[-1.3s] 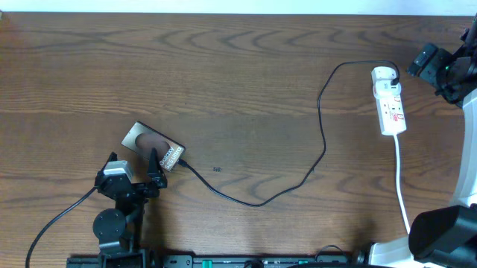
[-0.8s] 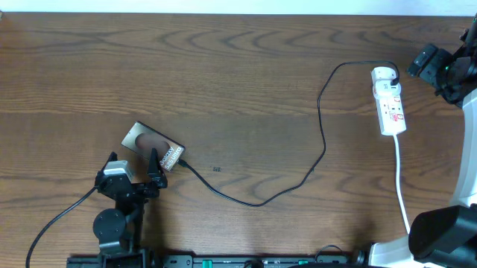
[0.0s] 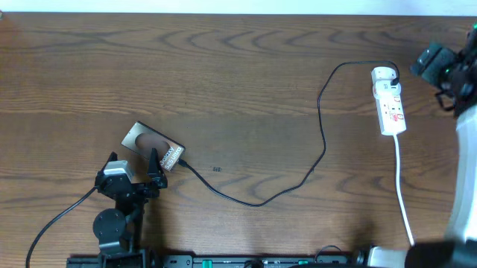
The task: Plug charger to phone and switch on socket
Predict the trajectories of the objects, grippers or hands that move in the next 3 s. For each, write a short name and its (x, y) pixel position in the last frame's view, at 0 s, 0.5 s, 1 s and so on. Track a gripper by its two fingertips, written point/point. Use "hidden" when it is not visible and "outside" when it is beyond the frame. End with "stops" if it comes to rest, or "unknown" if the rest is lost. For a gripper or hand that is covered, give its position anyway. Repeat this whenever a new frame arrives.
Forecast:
robot's right gripper: (424, 52)/(464, 76) (380, 105)/(418, 118) (362, 145)/(397, 156) stops

